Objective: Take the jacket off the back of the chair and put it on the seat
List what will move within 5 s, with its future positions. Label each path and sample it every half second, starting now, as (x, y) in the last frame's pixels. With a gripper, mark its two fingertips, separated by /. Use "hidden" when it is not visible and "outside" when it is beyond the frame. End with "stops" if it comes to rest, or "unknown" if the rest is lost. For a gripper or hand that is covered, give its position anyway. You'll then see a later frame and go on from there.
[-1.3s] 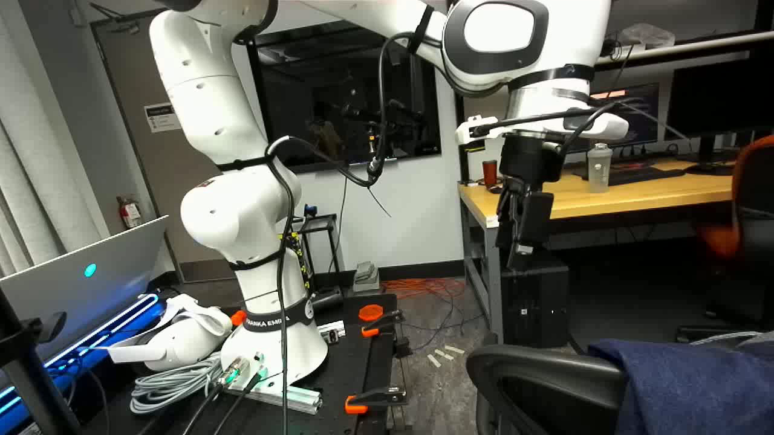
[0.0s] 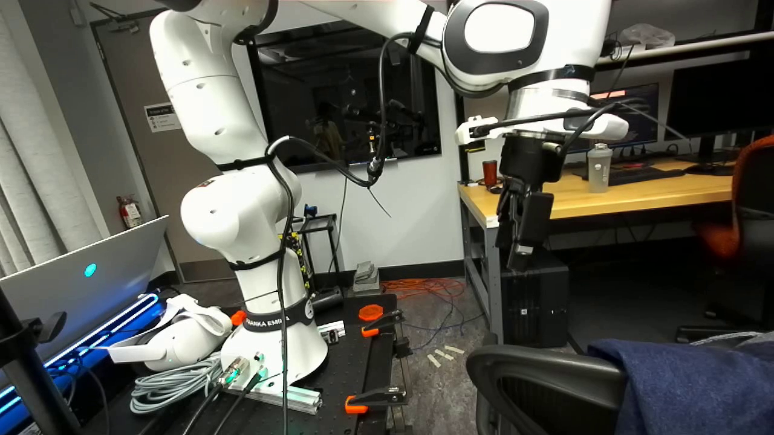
blue denim jacket: (699, 391) (699, 391) (699, 391) (699, 391) (699, 391) (699, 391) (699, 391) (699, 391) (699, 391) (699, 390) (704, 372)
gripper: (515, 268)/(502, 247) (528, 268)/(515, 247) (579, 266)/(563, 241) (668, 261)/(656, 220) (767, 290)/(750, 231) (760, 298)/(746, 239) outside outside outside outside outside

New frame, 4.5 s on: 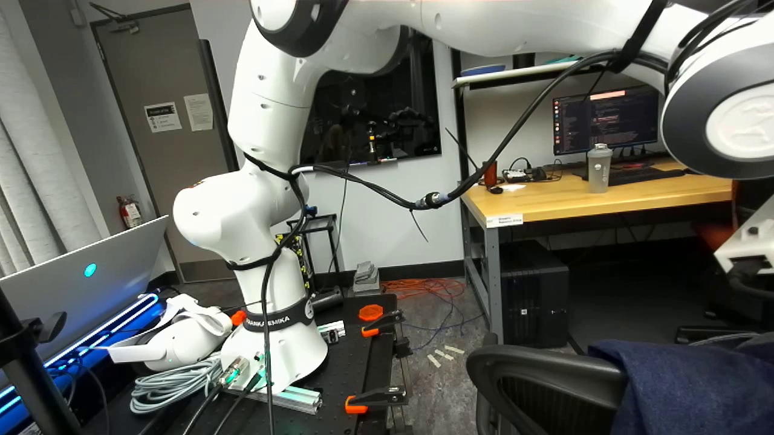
blue denim jacket: (699, 391) (704, 373) (708, 355) (707, 321) (694, 256) (687, 229) (662, 221) (642, 255) (632, 309) (622, 363) (620, 373)
gripper: outside outside outside outside (746, 90)/(740, 87) (726, 35)/(719, 33) (652, 35)/(645, 34) (659, 25)/(652, 25) outside outside outside/(738, 40)

